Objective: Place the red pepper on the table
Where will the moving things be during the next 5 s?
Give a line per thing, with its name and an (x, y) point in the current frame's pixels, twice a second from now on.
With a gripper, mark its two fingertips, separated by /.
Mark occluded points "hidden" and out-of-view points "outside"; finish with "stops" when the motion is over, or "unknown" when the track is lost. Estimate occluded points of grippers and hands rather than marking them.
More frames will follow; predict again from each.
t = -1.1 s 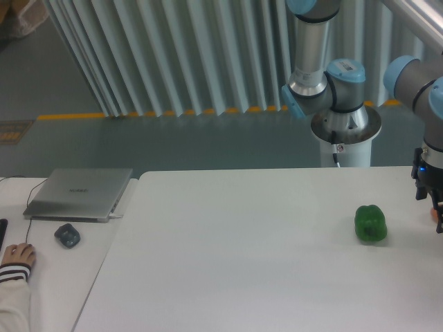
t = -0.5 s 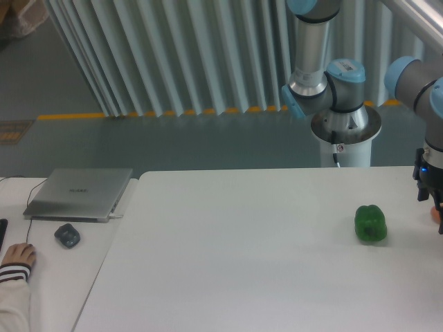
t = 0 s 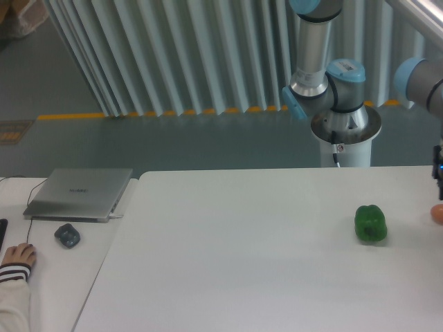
gripper: outside outside outside outside outside outside outside outside outside outside (393, 270)/(393, 270)

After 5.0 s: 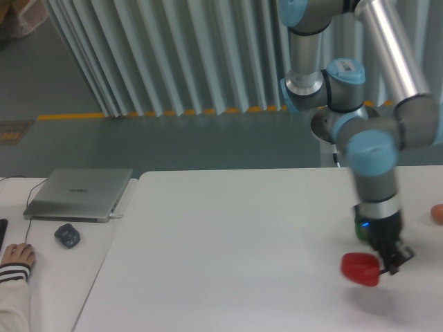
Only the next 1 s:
red bell pepper: (361, 269) (331, 279) (329, 297)
gripper: (393, 270)/(393, 270) (360, 279)/(360, 279) (375, 286)/(349, 264)

